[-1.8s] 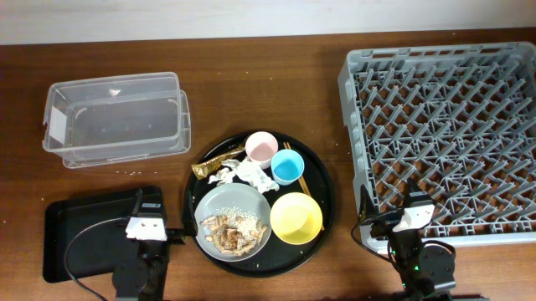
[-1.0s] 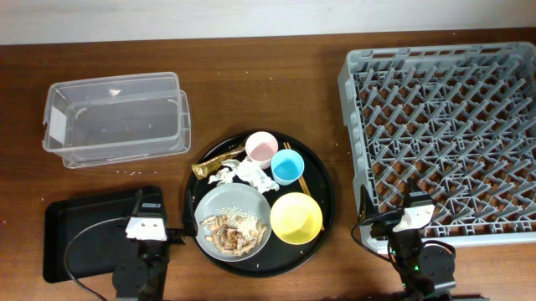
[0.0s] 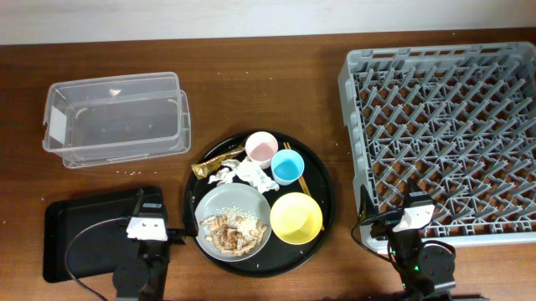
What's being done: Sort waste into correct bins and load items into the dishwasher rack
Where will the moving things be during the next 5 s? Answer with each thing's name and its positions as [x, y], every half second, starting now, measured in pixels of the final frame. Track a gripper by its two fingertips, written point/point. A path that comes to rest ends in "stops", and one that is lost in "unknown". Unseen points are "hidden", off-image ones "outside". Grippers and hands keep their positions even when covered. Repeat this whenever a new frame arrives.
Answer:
robot's left gripper: [143, 190]/[188, 192] [143, 190]/[188, 192] [206, 194]/[234, 226] [157, 181]/[202, 188] [195, 157]/[240, 164] [232, 148]/[273, 159] [219, 178]/[263, 183] [247, 205]/[293, 213] [256, 147]/[302, 150] [265, 141]/[290, 143] [234, 146]/[252, 146]

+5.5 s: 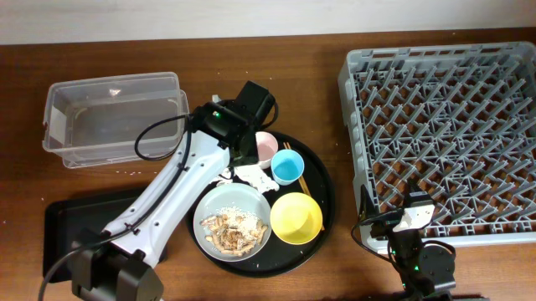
large crumpled white napkin: [254, 175] [254, 175] [255, 176] [257, 177] [256, 177] [246, 164] [226, 134] [195, 114] [138, 129] hidden hidden
small white napkin scrap: [223, 173] hidden hidden hidden hidden hidden hidden [233, 169] stops
robot's left gripper: [215, 157]/[242, 154] [220, 163]/[243, 160] [228, 169]/[252, 169] [231, 175]/[248, 175] [238, 172]/[240, 172] [237, 168]/[237, 168] [233, 154]/[233, 154] [159, 99]/[159, 99] [93, 116]/[119, 96] [153, 134]/[190, 119] [206, 168]/[232, 164]

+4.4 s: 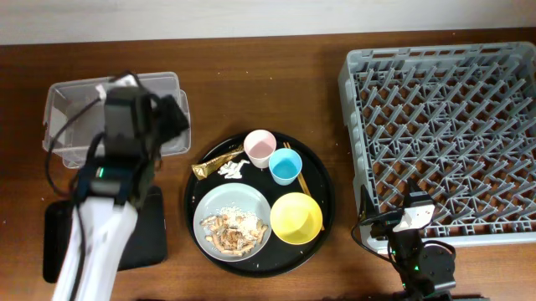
small white napkin scrap: [233, 169] [233, 169] [233, 169] [233, 169] [233, 169] [233, 169] [232, 169] [227, 164] [216, 145] hidden [117, 125]
robot's left gripper: [136, 121]/[173, 104] [204, 167]/[231, 163] [211, 174]/[234, 171] [213, 173]/[231, 169] [214, 171]/[232, 167] [216, 170]/[234, 167] [219, 171]/[230, 169] [221, 173]/[221, 173] [191, 126]/[191, 126] [106, 97]/[129, 81] [131, 130]/[173, 116]

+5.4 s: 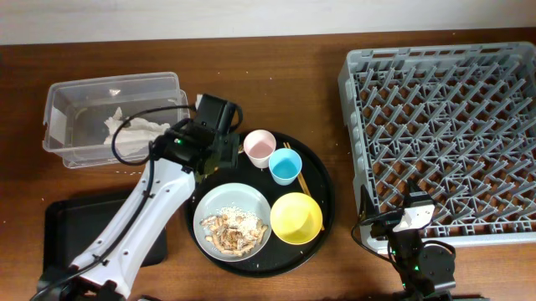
gold foil wrapper: [218, 162] [218, 162] [218, 162] [218, 162] [219, 162] [209, 138] [173, 128] [137, 119] stops
robot's left gripper: [192, 146]/[227, 149] [208, 156]/[237, 168] [202, 153]/[229, 166] [199, 156]/[223, 166] [211, 161]/[216, 163] [209, 148]/[209, 148] [153, 105]/[153, 105] [121, 109]/[129, 85] [137, 104]/[159, 74] [148, 204]/[178, 170] [116, 211]/[146, 174]

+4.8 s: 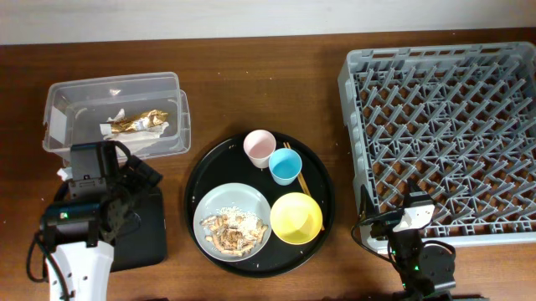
pink cup: [260, 148] [260, 148] [260, 148] [260, 148] [260, 148] [260, 148] [260, 148] [260, 148] [293, 136] [348, 117] [404, 97]
robot's right gripper: [364, 186]/[407, 180] [361, 186]/[402, 178] [338, 215]/[349, 193] [329, 147]/[370, 136] [240, 156]/[275, 133] [233, 156]/[252, 144] [240, 153]/[251, 146] [243, 152]/[249, 148] [236, 107]/[236, 106] [398, 49]/[399, 49] [420, 89]/[420, 89]

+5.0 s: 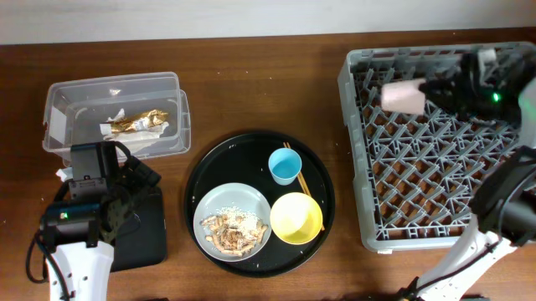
pink cup: [404, 97] [398, 106] [392, 115] [387, 117] [383, 117] [388, 122] [398, 129] [404, 133] stops
blue cup: [285, 166] [285, 166] [285, 166] [285, 166] [285, 166] [285, 166] [285, 166] [285, 166] [285, 166] [285, 166] [345, 136]
robot's right gripper: [420, 89]/[420, 89] [406, 103]/[406, 103] [405, 107]/[405, 107] [416, 110]/[416, 111] [399, 106]/[399, 106] [413, 114]/[413, 115] [434, 115]/[436, 119] [380, 106]/[396, 108] [268, 153]/[279, 149] [261, 169]/[274, 163] [270, 163]/[270, 163]

